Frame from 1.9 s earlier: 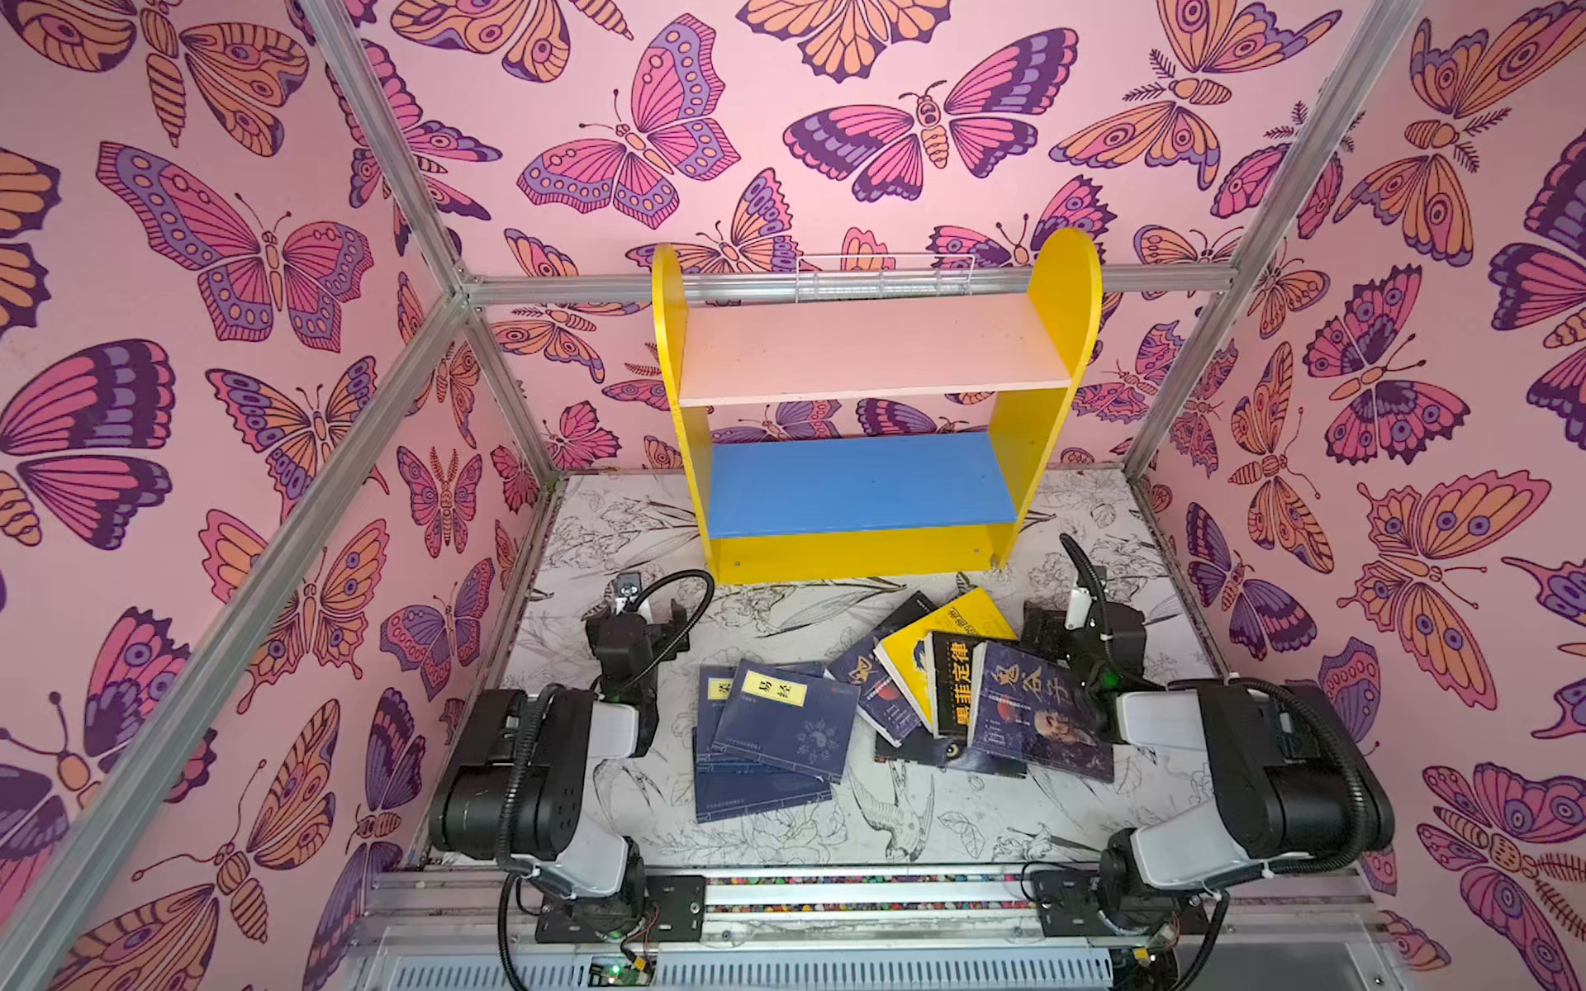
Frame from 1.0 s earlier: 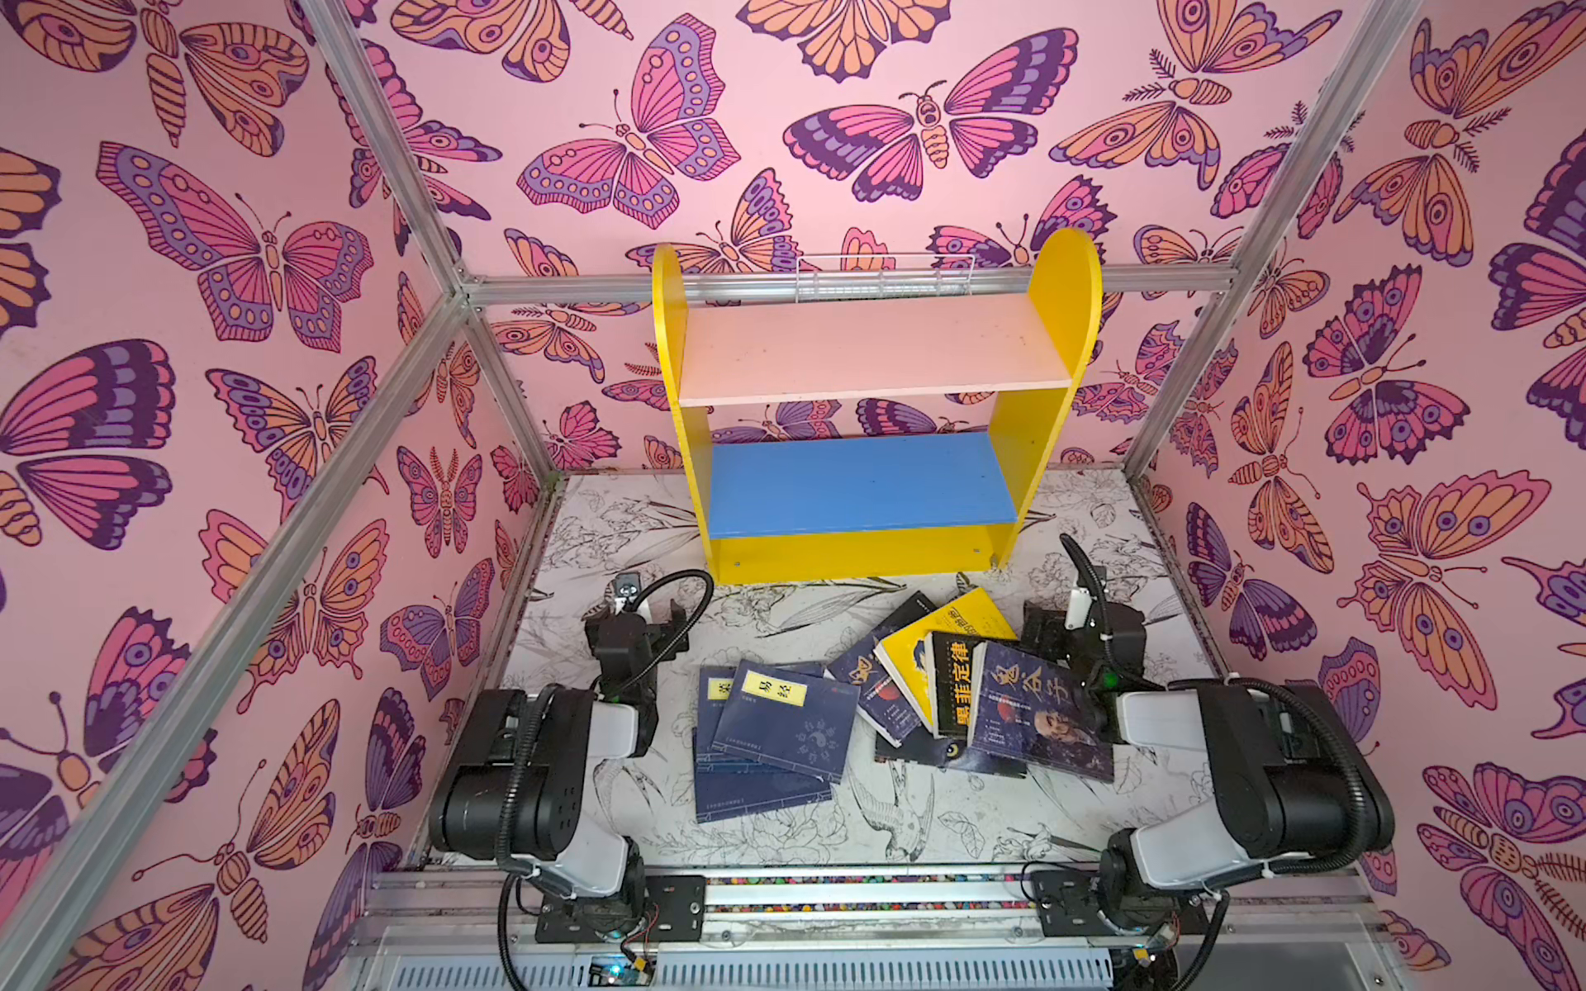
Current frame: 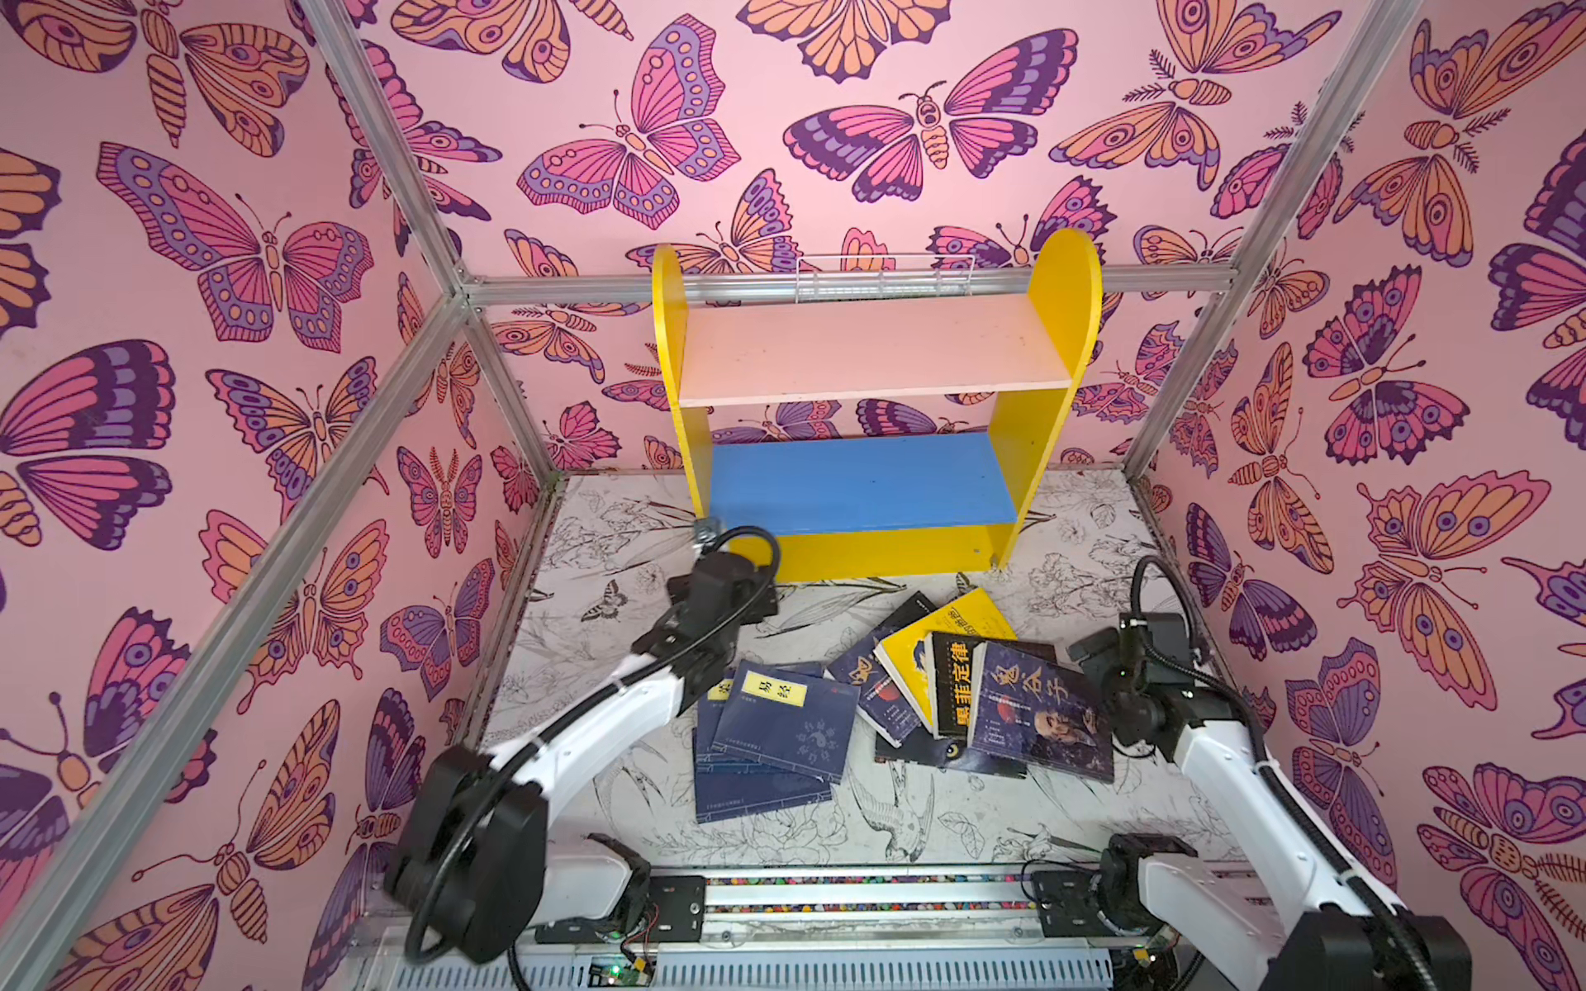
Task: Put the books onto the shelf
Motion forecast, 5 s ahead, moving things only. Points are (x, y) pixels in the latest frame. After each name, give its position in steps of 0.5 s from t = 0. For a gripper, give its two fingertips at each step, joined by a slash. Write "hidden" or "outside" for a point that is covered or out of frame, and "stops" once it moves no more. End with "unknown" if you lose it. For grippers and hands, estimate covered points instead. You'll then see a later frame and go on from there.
purple portrait-cover book: (1041, 711) (1040, 711) (1039, 704) (1043, 681) (1046, 636) (1031, 581) (945, 490) (934, 472) (943, 479) stops
robot's left gripper: (700, 575)/(764, 567) (957, 583)/(1005, 614) (972, 624)/(1007, 648) (972, 622)/(991, 637) (965, 615)/(986, 630) (845, 527)/(896, 535) (747, 606)/(803, 595) (739, 602)/(797, 590) (737, 602)/(796, 589) (779, 601)/(839, 598) (915, 611)/(966, 638)
robot's right gripper: (1081, 650)/(1115, 710) (1062, 749)/(1073, 822) (1033, 703)/(1035, 766) (1043, 696)/(1050, 728) (1051, 682)/(1053, 687) (1047, 590)/(1050, 594) (936, 500)/(939, 504) (944, 484)/(944, 489) (951, 480)/(953, 512) (1020, 550)/(1030, 588) (1044, 703)/(1063, 752)

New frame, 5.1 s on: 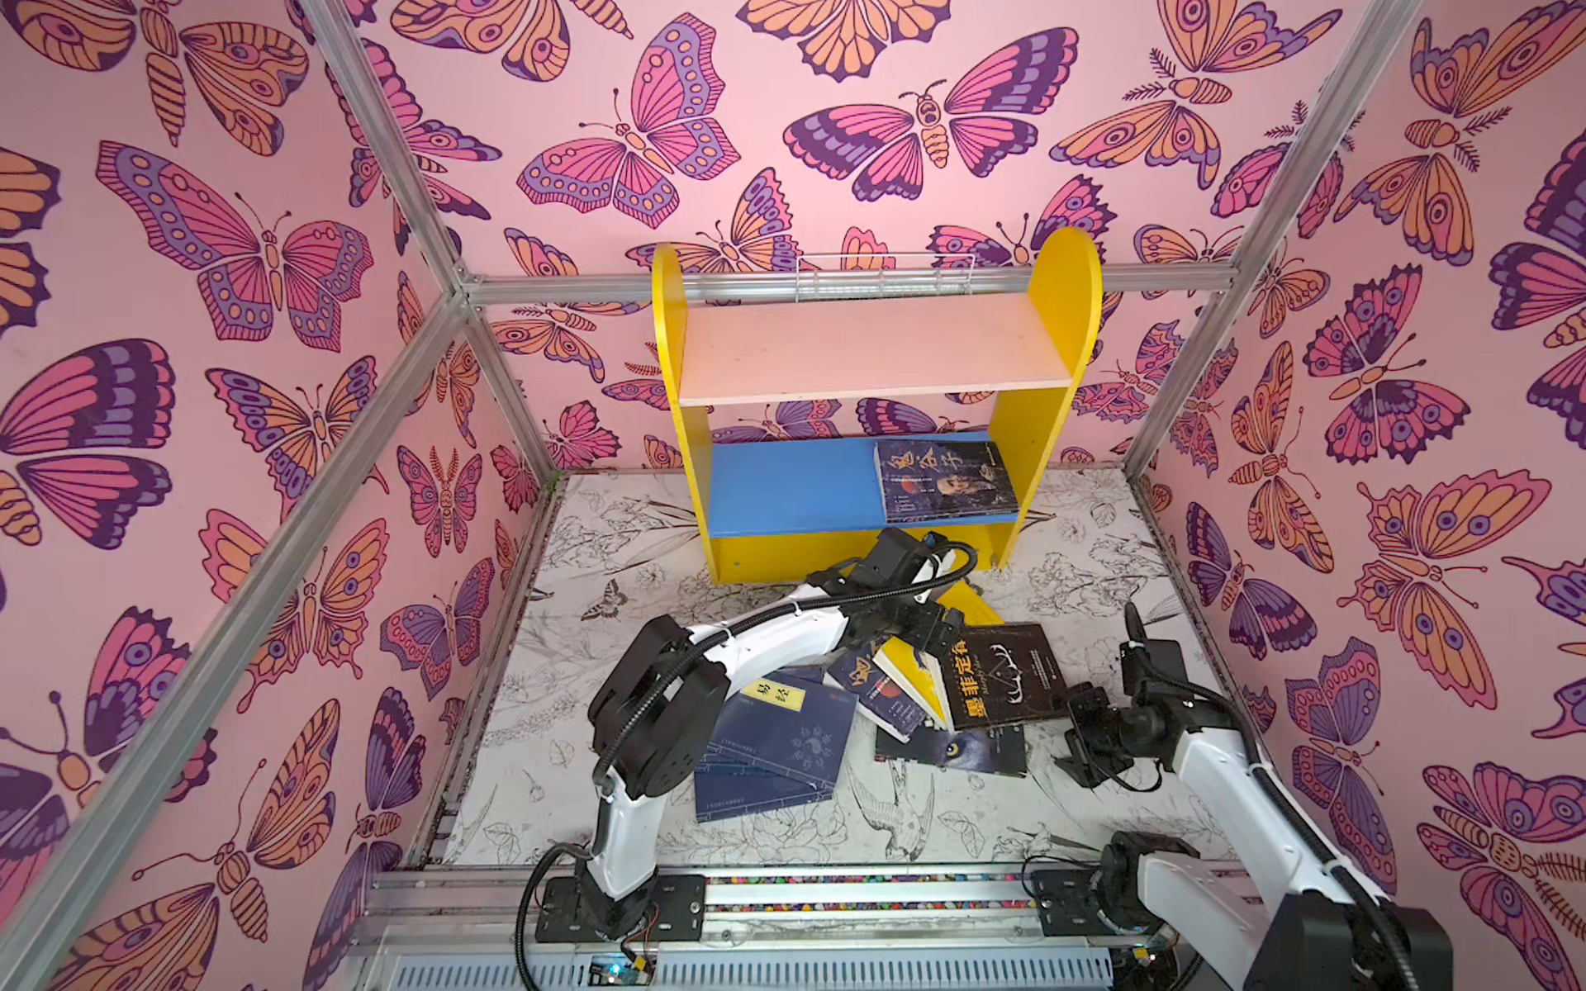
black book with orange title: (999, 674) (996, 674) (1004, 649) (994, 644) (999, 619) (942, 548) (942, 468) (934, 468) (946, 465) (945, 474) (947, 478)
robot's left gripper: (918, 610)/(967, 636) (912, 624)/(949, 645) (910, 623)/(946, 643) (914, 623)/(949, 642) (864, 604)/(921, 626) (758, 608)/(817, 595) stops
robot's right gripper: (1037, 711)/(1055, 761) (1009, 686)/(1019, 728) (1032, 654)/(1035, 670) (1015, 654)/(1017, 660) (1019, 622)/(1021, 627) (973, 550)/(975, 554) (955, 477)/(957, 482) (942, 478)/(943, 483) (954, 478)/(955, 483) (961, 464)/(968, 500) (964, 479)/(973, 513)

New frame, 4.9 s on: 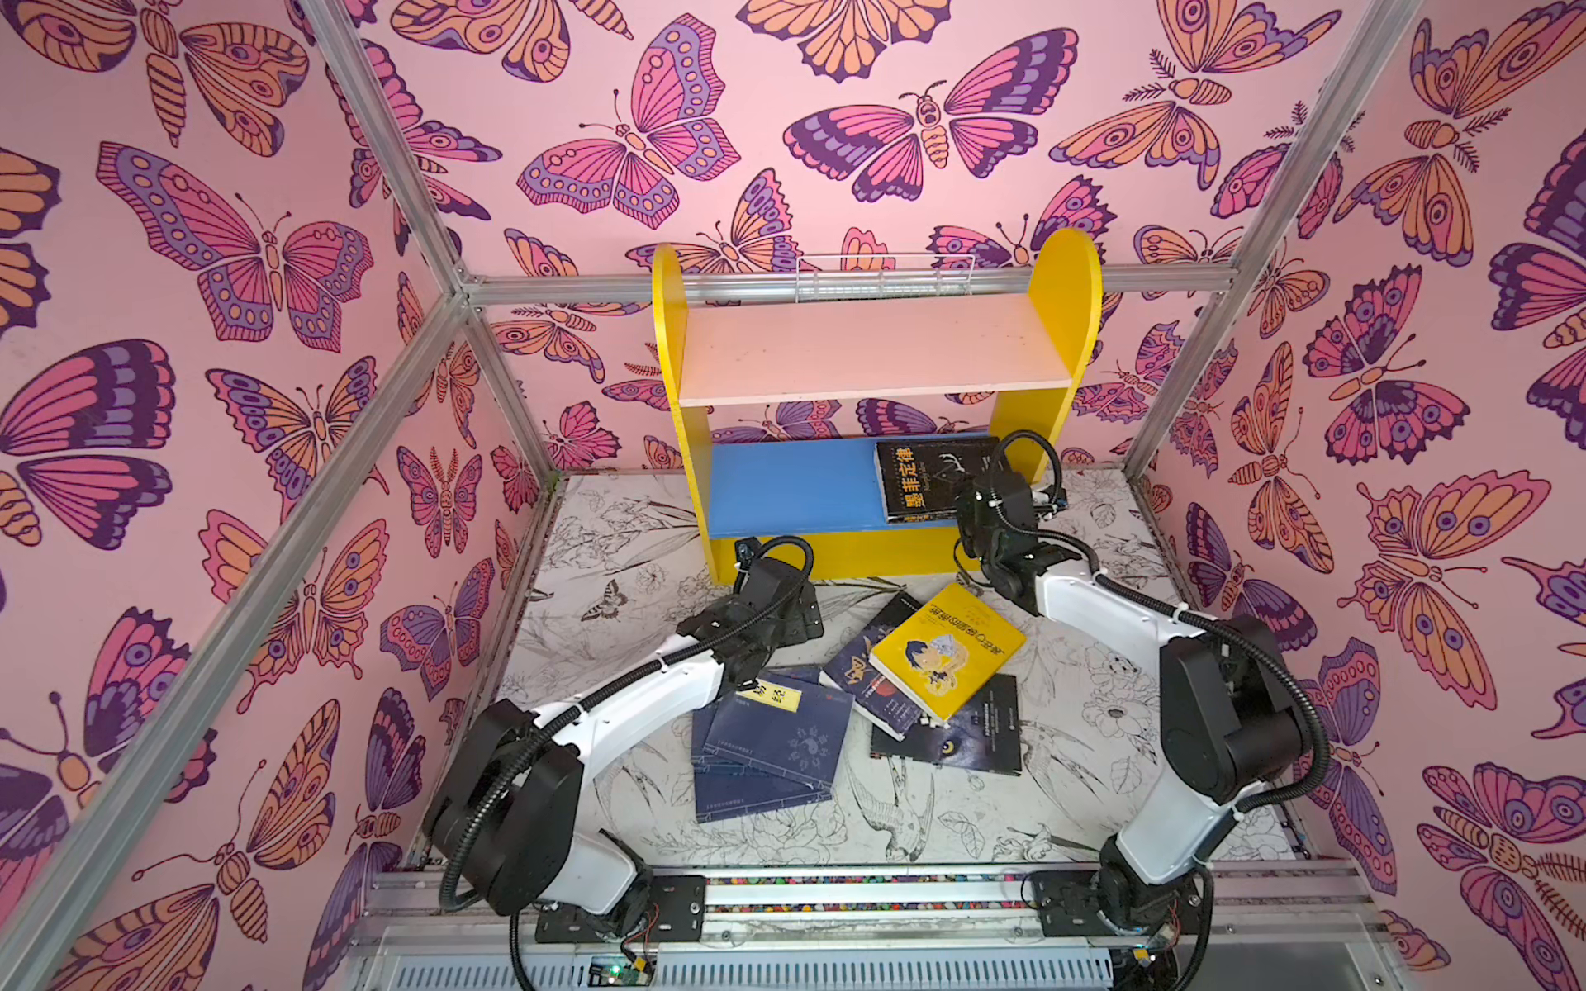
yellow cartoon-cover book: (947, 652) (947, 652) (947, 652) (947, 652) (947, 652) (947, 652) (947, 652) (940, 641) (935, 625) (931, 604) (919, 552)
robot's left gripper: (749, 616)/(810, 603) (749, 617)/(810, 604) (748, 620)/(809, 607) (750, 623)/(810, 611) (762, 621)/(822, 612) (800, 613)/(860, 614) (880, 618)/(926, 630) (892, 631)/(920, 638) (892, 630)/(919, 637) (887, 624)/(921, 633) (794, 583)/(845, 577)
robot's right gripper: (965, 478)/(973, 513) (955, 491)/(965, 519) (945, 485)/(952, 508) (952, 481)/(958, 503) (949, 480)/(955, 502) (981, 548)/(990, 573) (996, 658)/(1006, 685) (981, 655)/(987, 674) (977, 637)/(979, 643) (969, 617)/(971, 622) (960, 547)/(962, 551)

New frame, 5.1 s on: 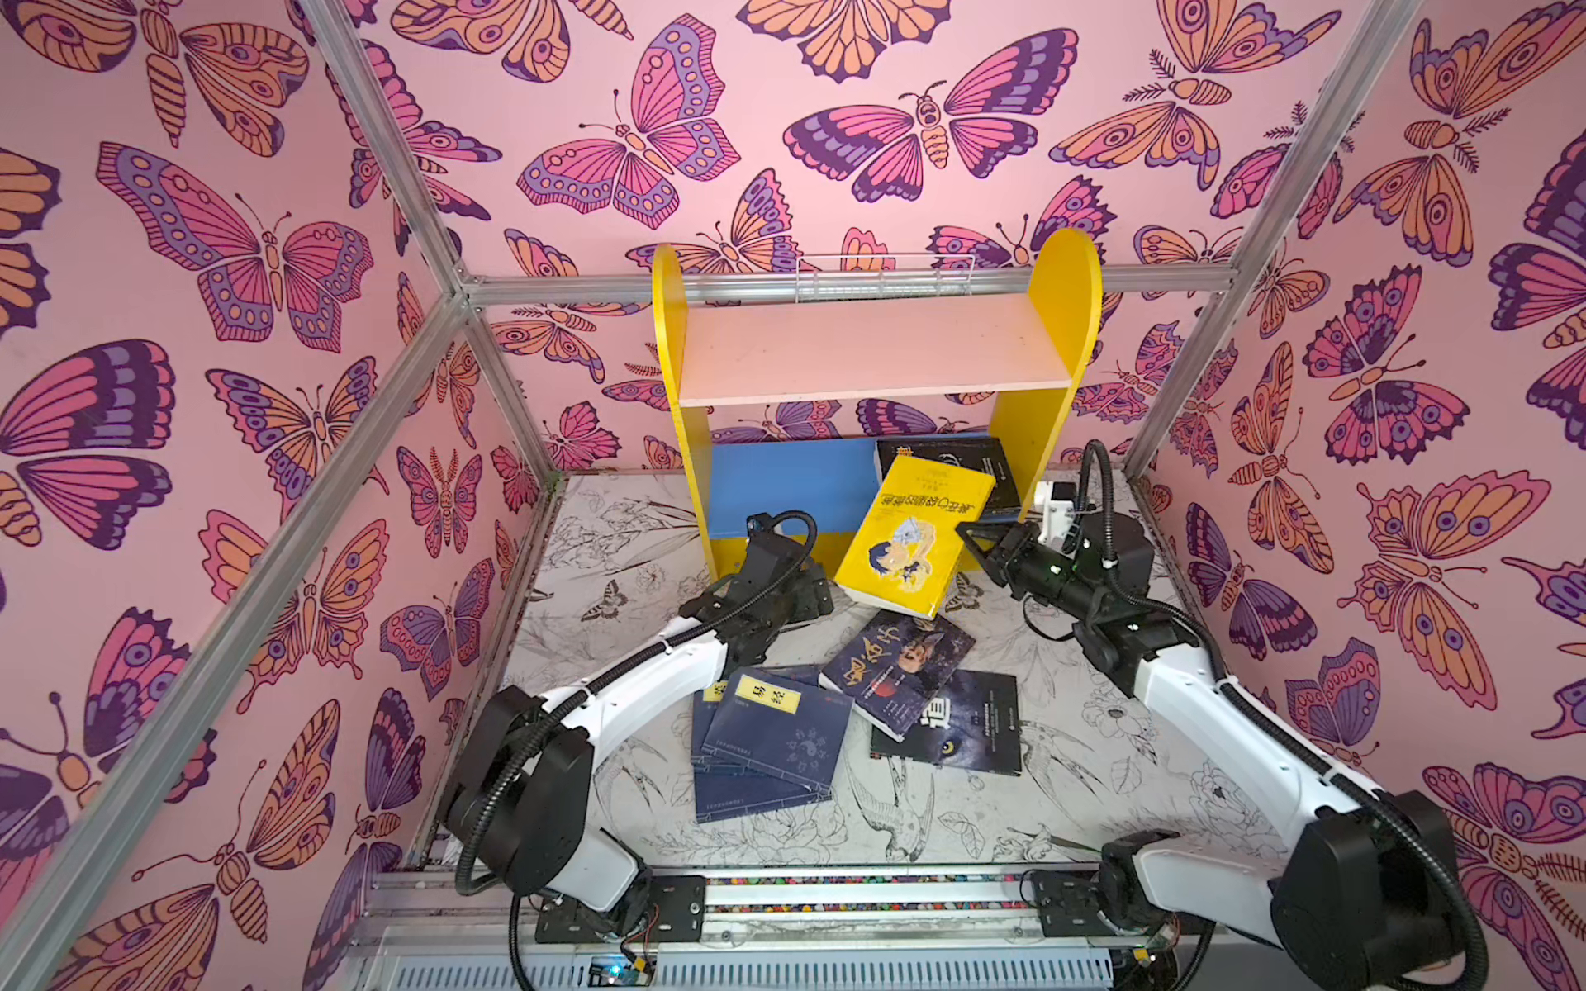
yellow cartoon-cover book: (914, 533) (937, 485) (949, 465) stops
robot's right gripper: (960, 527)/(961, 531) (967, 476)/(968, 481) (974, 481)/(975, 486) (974, 480)/(974, 485) (967, 488)/(970, 520) (967, 511)/(967, 511) (957, 509)/(957, 509) (946, 500)/(946, 500) (953, 516)/(953, 516) (941, 519)/(941, 519) (938, 515)/(938, 515)

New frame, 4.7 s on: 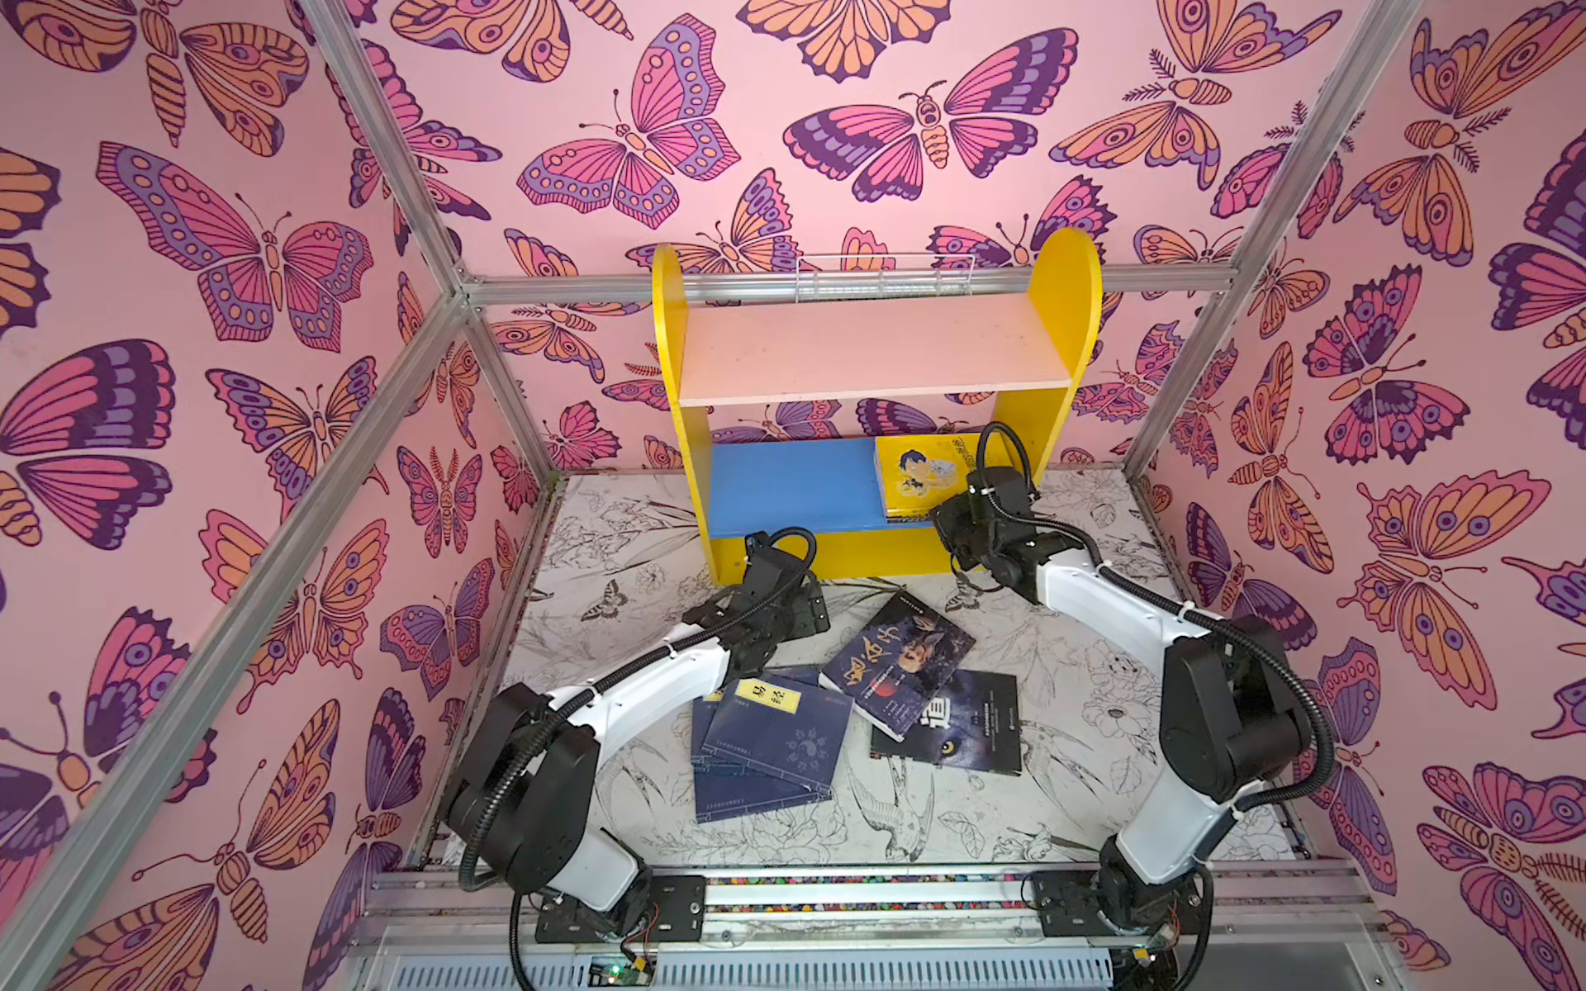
purple portrait-cover book: (897, 664) (897, 664) (897, 664) (896, 662) (895, 660) (891, 650) (891, 650) (896, 597) (919, 522) (947, 451) (949, 459)
robot's left gripper: (769, 612)/(822, 600) (769, 612)/(821, 601) (773, 612)/(825, 603) (830, 628)/(879, 634) (844, 647)/(879, 653) (851, 648)/(883, 655) (856, 648)/(883, 656) (777, 616)/(820, 614) (748, 621)/(791, 614) stops
robot's right gripper: (940, 516)/(940, 516) (947, 516)/(947, 516) (978, 518)/(983, 525) (948, 651)/(968, 663) (932, 670)/(949, 681) (925, 631)/(937, 640) (917, 647)/(922, 650) (923, 613)/(926, 615) (913, 492)/(915, 495) (958, 462)/(959, 467) (957, 469)/(960, 482)

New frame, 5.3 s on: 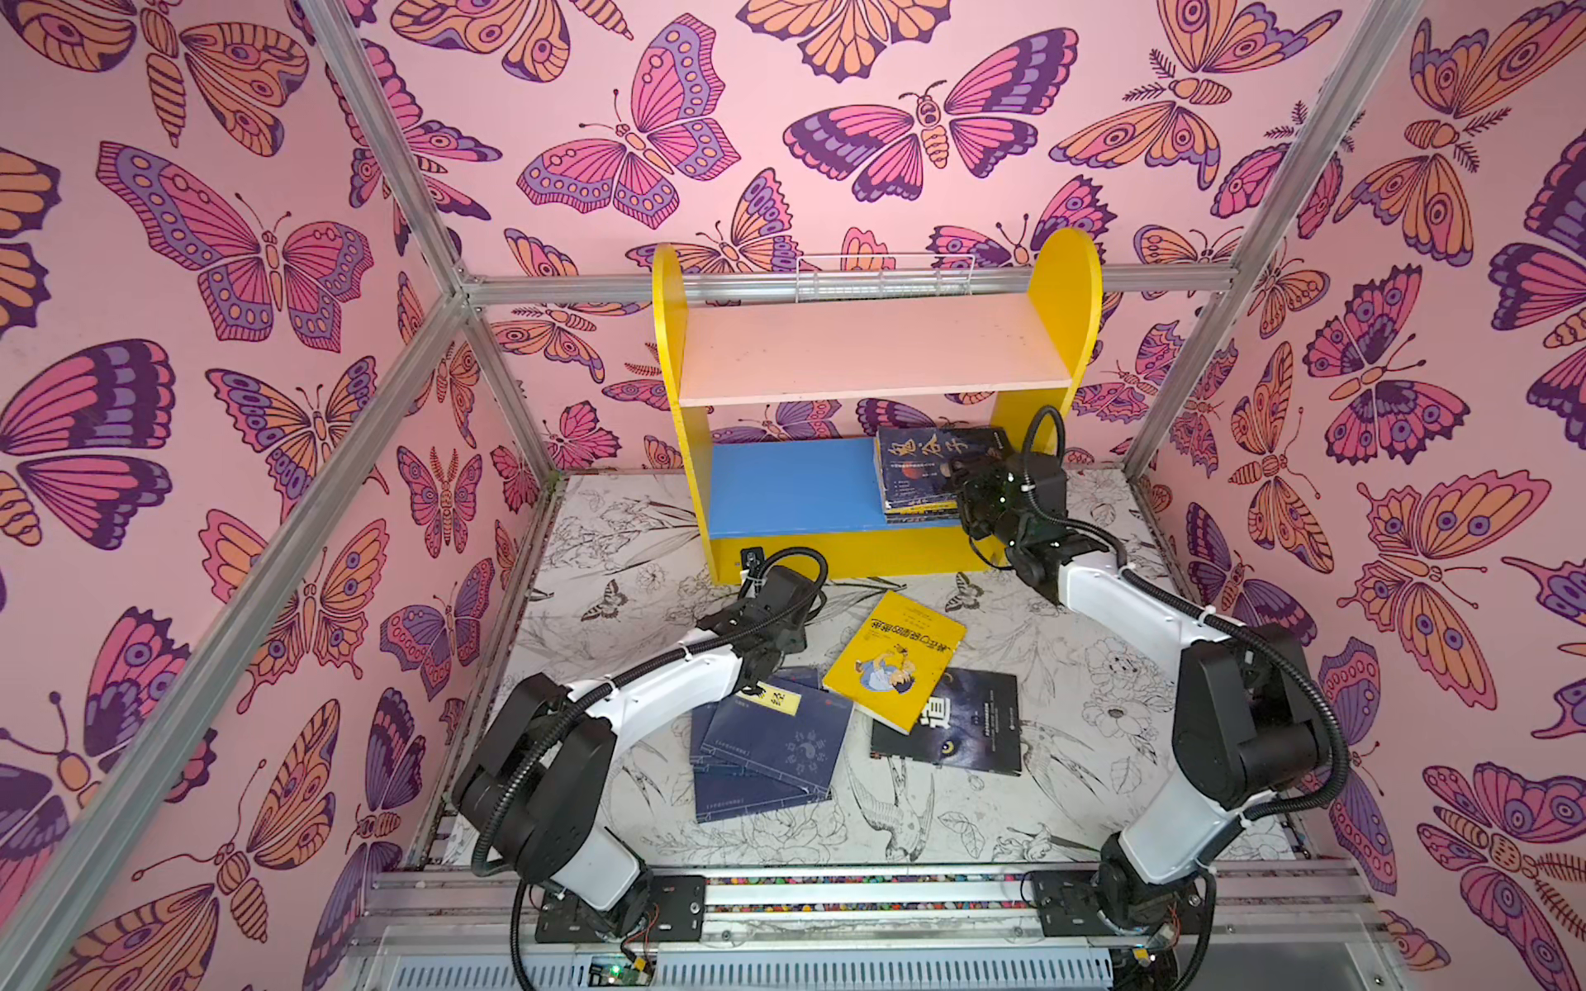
robot's left gripper: (747, 623)/(789, 616) (747, 624)/(789, 617) (748, 623)/(790, 617) (749, 626)/(790, 621) (747, 628)/(789, 623) (748, 628)/(789, 622) (749, 627)/(790, 621) (754, 627)/(793, 622) (755, 627)/(795, 622) (783, 622)/(825, 621) (833, 641)/(870, 644)
robot's right gripper: (952, 459)/(958, 489) (954, 472)/(964, 503) (959, 492)/(971, 518) (965, 523)/(965, 524) (953, 520)/(954, 520) (949, 514)/(949, 514) (953, 516)/(953, 516) (948, 516)/(948, 516) (943, 502)/(943, 502) (972, 553)/(982, 566) (953, 647)/(970, 669)

